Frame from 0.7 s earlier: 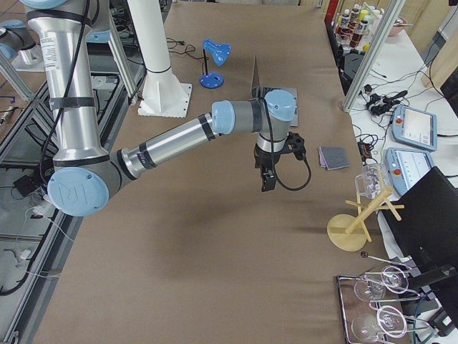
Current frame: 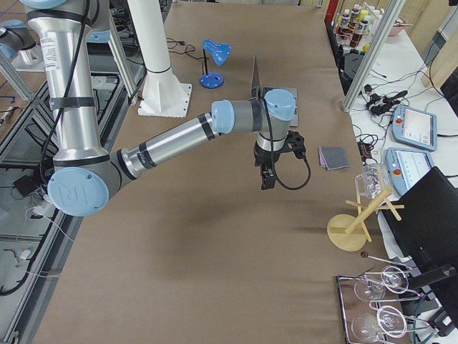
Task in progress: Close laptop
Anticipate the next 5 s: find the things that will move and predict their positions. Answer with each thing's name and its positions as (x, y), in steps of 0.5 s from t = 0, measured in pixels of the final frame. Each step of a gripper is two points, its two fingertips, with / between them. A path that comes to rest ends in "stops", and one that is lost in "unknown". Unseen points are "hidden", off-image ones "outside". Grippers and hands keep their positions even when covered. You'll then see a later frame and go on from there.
left gripper: (263, 189)/(272, 188) (263, 190)/(271, 188) (259, 183)/(267, 181) (249, 157)/(256, 156) (240, 131)/(244, 131) (232, 111)/(235, 111) (226, 98)/(229, 98) (228, 93)/(232, 93) (234, 92)/(238, 92) (243, 90)/(247, 90) (252, 89)/(256, 89)
right gripper: outside outside outside outside outside (249, 19)/(252, 19) (243, 43)/(246, 43) (243, 54)/(246, 54) (245, 59)/(248, 59) (251, 60)/(254, 60) (257, 60)/(260, 60)

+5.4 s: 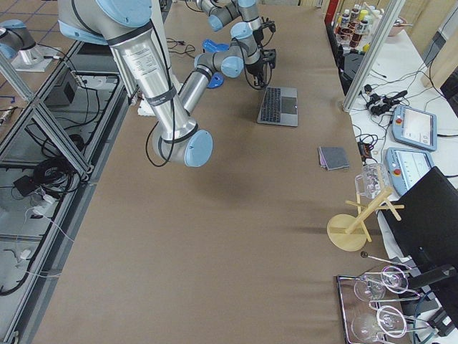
left gripper: (260, 88)/(263, 87) (272, 94)/(276, 93) (282, 99)/(286, 98) (285, 101)/(288, 101) (283, 115)/(286, 114) (276, 137)/(281, 137) (268, 163)/(274, 162) (254, 197)/(261, 196) (243, 222)/(251, 221) stops
right gripper: (262, 61)/(265, 61) (274, 68)/(276, 68) (283, 75)/(286, 75) (285, 81)/(288, 81) outside outside outside outside outside outside outside

